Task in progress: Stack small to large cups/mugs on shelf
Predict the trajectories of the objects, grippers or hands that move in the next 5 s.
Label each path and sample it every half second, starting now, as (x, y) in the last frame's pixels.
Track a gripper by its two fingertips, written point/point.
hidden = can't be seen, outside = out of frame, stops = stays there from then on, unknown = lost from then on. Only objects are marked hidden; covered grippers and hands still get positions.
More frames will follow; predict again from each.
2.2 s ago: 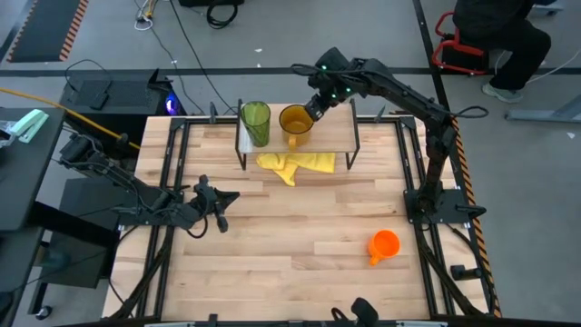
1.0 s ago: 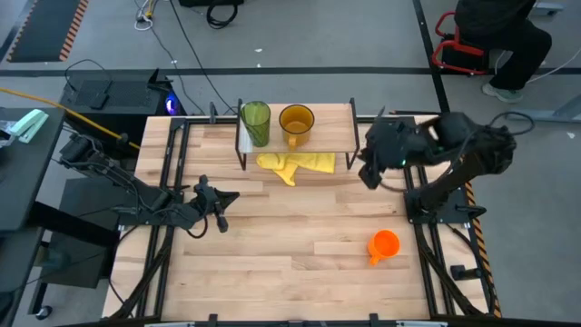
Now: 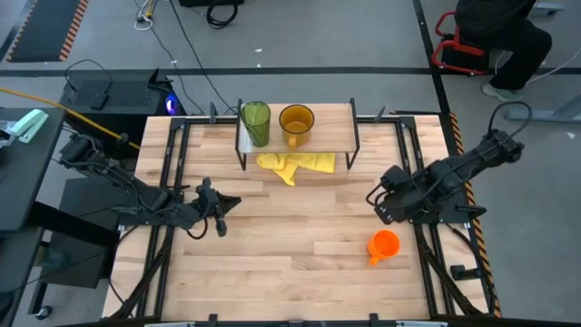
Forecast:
robot's right gripper: (386, 203)/(390, 200) (389, 220)/(393, 217) (391, 231)/(395, 228) (393, 235)/(398, 232) (393, 241)/(397, 237) (394, 239)/(398, 236) (393, 240)/(398, 237) (393, 241)/(397, 238) (391, 240)/(396, 237) (391, 238)/(393, 237) (391, 237)/(391, 237)

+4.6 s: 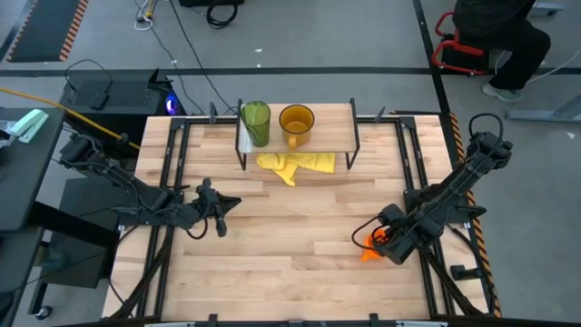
orange mug: (379, 243) (377, 243) (375, 244) (369, 229) (359, 200) (348, 167) (338, 134) (337, 123) stops
robot's left gripper: (241, 199)/(241, 200) (241, 199)/(241, 200) (241, 199)/(241, 200) (241, 199)/(241, 200) (241, 199)/(241, 200) (241, 196)/(241, 196) (242, 181)/(243, 182) stops
robot's right gripper: (392, 238)/(392, 237) (390, 238)/(390, 238) (384, 237)/(385, 237) (382, 220)/(382, 220) (366, 185)/(366, 185) (364, 142)/(364, 142) (349, 121)/(349, 121) (348, 107)/(348, 107) (348, 114)/(348, 114) (342, 115)/(342, 115) (340, 112)/(340, 112)

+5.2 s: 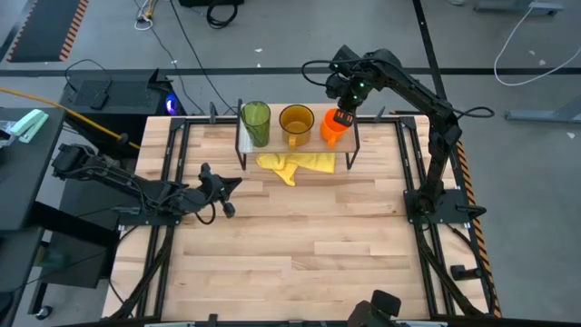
robot's right gripper: (340, 112)/(340, 112) (338, 112)/(339, 109) (338, 111)/(340, 108) (347, 102)/(349, 99) (352, 114)/(352, 113) (342, 154)/(342, 154) (324, 157)/(324, 157) (324, 139)/(324, 139) (316, 141)/(316, 141) (319, 135)/(319, 135) (324, 138)/(324, 138)

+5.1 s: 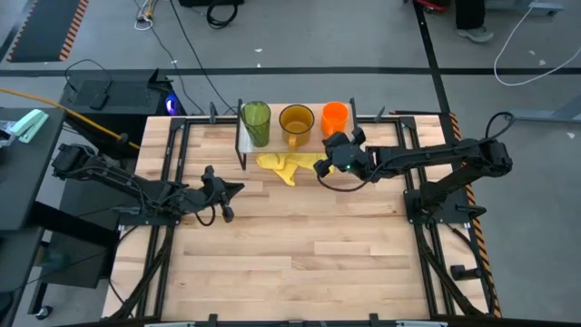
robot's left gripper: (244, 185)/(244, 185) (244, 184)/(244, 186) (244, 185)/(244, 186) (244, 185)/(244, 185) (244, 185)/(244, 186) (244, 185)/(244, 186) (244, 185)/(244, 186) (244, 185)/(244, 186) (247, 195)/(247, 197) (248, 218)/(248, 220) (240, 205)/(240, 206)
robot's right gripper: (323, 140)/(323, 140) (322, 141)/(322, 141) (322, 133)/(322, 133) (325, 135)/(325, 135) (327, 139)/(327, 139) (340, 147)/(340, 147) (351, 177)/(352, 176) (359, 201)/(359, 200) (362, 218)/(362, 217) (366, 232)/(366, 231) (381, 227)/(381, 226)

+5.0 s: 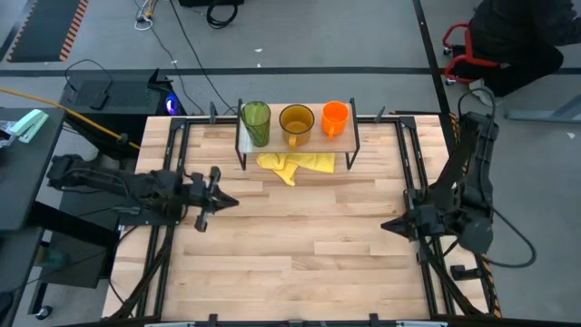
robot's left gripper: (240, 205)/(240, 206) (233, 198)/(232, 200) (233, 200)/(233, 201) (233, 199)/(233, 200) (233, 199)/(233, 201) (232, 199)/(232, 200) (222, 194)/(222, 195) (215, 191)/(214, 192) (208, 188)/(208, 190) (213, 192)/(213, 192) (215, 200)/(215, 202)
robot's right gripper: (381, 227)/(381, 226) (399, 214)/(398, 213) (400, 222)/(399, 221) (428, 269)/(427, 268) (417, 221)/(416, 220) (424, 203)/(423, 202) (415, 214)/(414, 213) (415, 213)/(414, 212) (416, 204)/(415, 203) (414, 205)/(413, 204) (409, 223)/(408, 222)

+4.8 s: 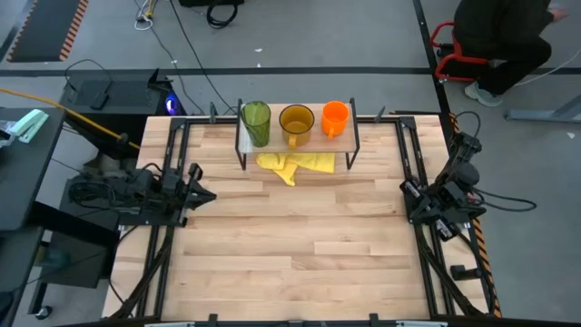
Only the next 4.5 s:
robot's left gripper: (216, 195)/(216, 197) (218, 203)/(217, 204) (218, 204)/(218, 204) (220, 205)/(220, 207) stops
robot's right gripper: (412, 219)/(412, 218) (406, 220)/(405, 219) (397, 215)/(397, 214) (380, 203)/(379, 202) (373, 199)/(372, 198) (369, 202)/(368, 201) (365, 198)/(365, 197) stops

